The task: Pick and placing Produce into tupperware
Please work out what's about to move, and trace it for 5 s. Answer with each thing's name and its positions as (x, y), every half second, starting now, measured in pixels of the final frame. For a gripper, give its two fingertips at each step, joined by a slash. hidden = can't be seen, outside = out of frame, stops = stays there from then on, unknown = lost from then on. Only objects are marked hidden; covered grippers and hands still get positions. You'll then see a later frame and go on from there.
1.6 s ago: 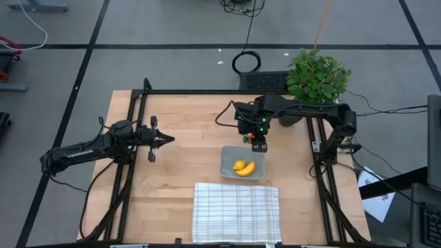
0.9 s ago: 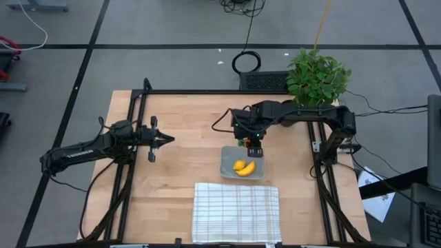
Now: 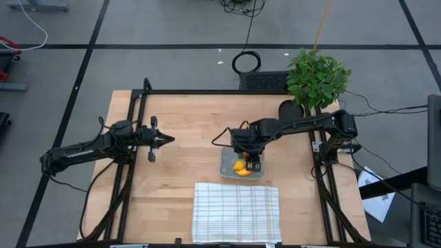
yellow lemon: (239, 165) (239, 165) (239, 165) (239, 165) (239, 165) (238, 165) (235, 163) (232, 160) (230, 159) (233, 162) (234, 164)

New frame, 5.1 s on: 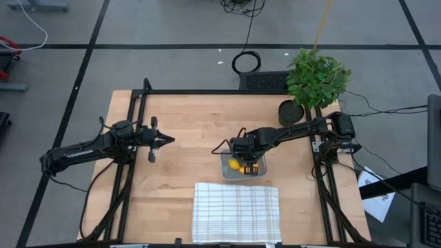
robot's right gripper: (246, 160)/(246, 159) (245, 154)/(245, 154) (249, 143)/(249, 143) (252, 134)/(252, 134) (268, 128)/(268, 128) (280, 131)/(280, 131) (278, 134)/(278, 134) (282, 134)/(282, 134) (282, 137)/(282, 137) (280, 138)/(280, 138) (279, 139)/(279, 139)

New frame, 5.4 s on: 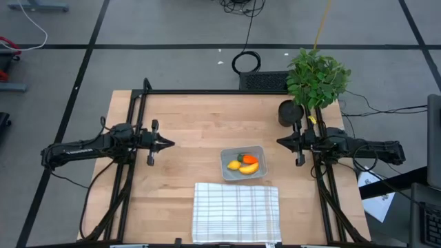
robot's left gripper: (175, 144)/(175, 145) (175, 138)/(175, 139) (176, 137)/(176, 138) (176, 142)/(176, 143) (176, 146)/(176, 147) (177, 144)/(177, 146) (177, 144)/(177, 145) (177, 144)/(177, 146) (177, 142)/(177, 143) (186, 144)/(186, 146) (196, 151)/(196, 152)
robot's right gripper: (277, 140)/(277, 140) (274, 144)/(274, 144) (275, 143)/(275, 143) (274, 144)/(274, 144) (274, 144)/(274, 144) (274, 147)/(274, 147) (274, 148)/(274, 148) (274, 148)/(274, 148) (274, 146)/(274, 146) (269, 145)/(269, 145) (266, 144)/(266, 144)

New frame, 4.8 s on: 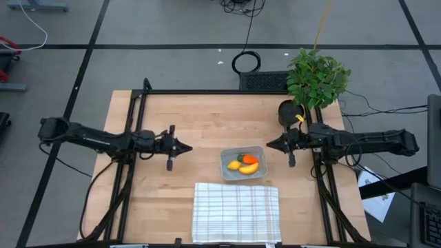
robot's left gripper: (193, 148)/(192, 150) (205, 159)/(204, 160) (213, 163)/(212, 165) (215, 164)/(215, 166) (216, 163)/(215, 164) (215, 163)/(215, 164) (215, 161)/(215, 162) (216, 158)/(216, 159) stops
robot's right gripper: (267, 144)/(267, 144) (266, 144)/(266, 144) (267, 147)/(267, 147) (272, 150)/(272, 150) (269, 151)/(269, 151) (267, 154)/(267, 154) (261, 159)/(261, 159) (258, 159)/(258, 159) stops

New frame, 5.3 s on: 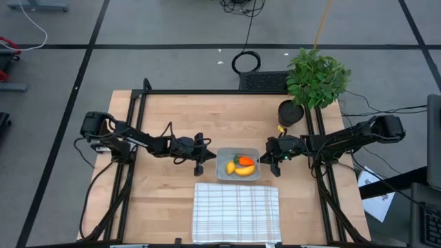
robot's left gripper: (217, 156)/(217, 157) (216, 156)/(216, 157) (213, 153)/(213, 154) (209, 148)/(209, 150) (201, 148)/(201, 149) (191, 141)/(192, 143) (185, 139)/(186, 140) (180, 142)/(180, 143) (175, 137)/(175, 138) (176, 139)/(176, 140) (176, 147)/(175, 148)
robot's right gripper: (257, 161)/(257, 161) (260, 158)/(260, 158) (264, 158)/(264, 158) (265, 154)/(265, 154) (264, 151)/(264, 151) (265, 143)/(265, 143) (269, 142)/(269, 142) (272, 144)/(272, 144) stops

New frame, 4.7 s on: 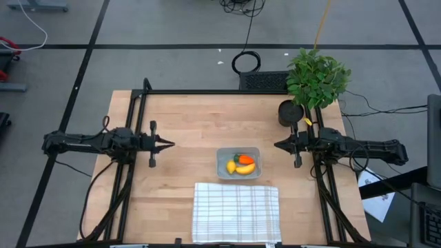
robot's left gripper: (176, 143)/(176, 145) (176, 146)/(176, 148) (175, 153)/(174, 155) stops

